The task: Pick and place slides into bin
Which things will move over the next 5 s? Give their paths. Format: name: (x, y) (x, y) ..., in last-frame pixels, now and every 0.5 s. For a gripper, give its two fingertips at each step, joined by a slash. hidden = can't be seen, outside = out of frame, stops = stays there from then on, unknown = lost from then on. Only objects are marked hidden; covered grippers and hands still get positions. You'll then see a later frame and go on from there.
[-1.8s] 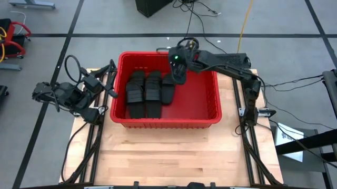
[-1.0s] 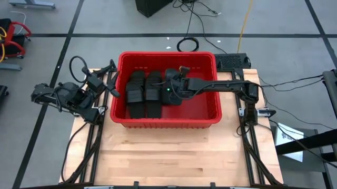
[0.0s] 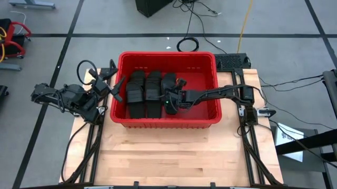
robot's left gripper: (118, 69)/(125, 75) (120, 69)/(126, 76) (120, 70)/(126, 76) (120, 70)/(127, 77) (121, 71)/(127, 77) (126, 83)/(130, 91) (133, 107)/(134, 116) (129, 121)/(130, 130) (137, 110)/(138, 120) (130, 93)/(131, 101) (126, 91)/(128, 99)
robot's right gripper: (172, 87)/(172, 87) (171, 91)/(171, 90) (169, 95)/(170, 92) (168, 94)/(170, 88) (167, 92)/(169, 86) (165, 96)/(168, 90) (161, 110)/(164, 102) (174, 120)/(176, 112) (201, 122)/(199, 113) (210, 112)/(208, 103) (219, 107)/(217, 99)

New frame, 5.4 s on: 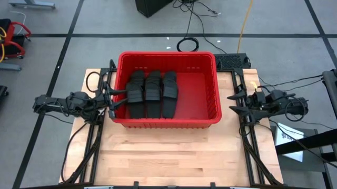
robot's right gripper: (230, 106)/(228, 98) (232, 107)/(230, 99) (233, 107)/(231, 99) (234, 108)/(232, 99) (234, 108)/(232, 100) (230, 108)/(229, 100) (225, 108)/(224, 101) (218, 111)/(217, 104) (213, 109)/(214, 103) stops

